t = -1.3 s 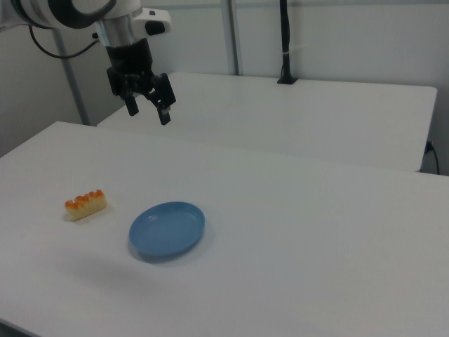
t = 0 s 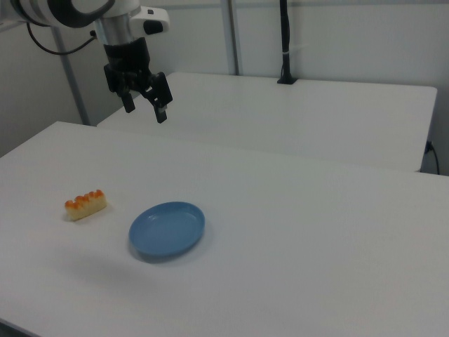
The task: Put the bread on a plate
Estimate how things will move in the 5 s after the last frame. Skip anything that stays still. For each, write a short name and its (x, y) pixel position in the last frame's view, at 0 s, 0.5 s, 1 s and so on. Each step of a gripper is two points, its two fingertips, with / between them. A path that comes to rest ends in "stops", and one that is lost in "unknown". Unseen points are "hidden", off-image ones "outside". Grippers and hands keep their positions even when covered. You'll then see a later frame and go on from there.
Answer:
toasted bread loaf: (86, 205) (86, 205) (86, 205) (86, 205) (86, 205) (86, 205) (86, 205) (87, 204) (87, 203) (89, 200) (108, 173)
gripper: (163, 121)/(134, 112) (163, 121)/(134, 112) (163, 121)/(134, 112) (143, 128)/(120, 116) (106, 151)/(94, 135) (88, 172)/(78, 157) (85, 196)/(76, 182) (86, 205)/(78, 193) (88, 213)/(79, 202) (89, 210)/(83, 204) (103, 182)/(98, 176)

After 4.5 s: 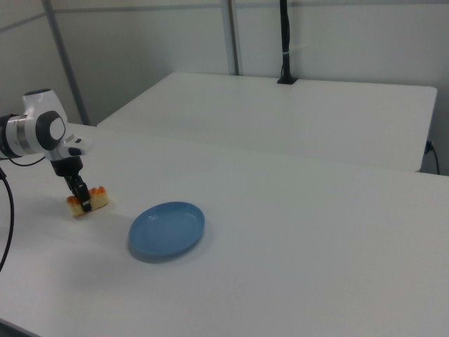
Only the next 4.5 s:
toasted bread loaf: (88, 201) (106, 174) (136, 163) (157, 172) (162, 194) (167, 216) (170, 228) stops
gripper: (88, 211)/(83, 204) (101, 184)/(96, 178) (147, 164)/(139, 159) (161, 186)/(150, 182) (170, 215)/(160, 211) (177, 223)/(164, 219) (180, 222)/(159, 215) (185, 163)/(164, 153) (163, 116)/(131, 112) (176, 108)/(143, 99)

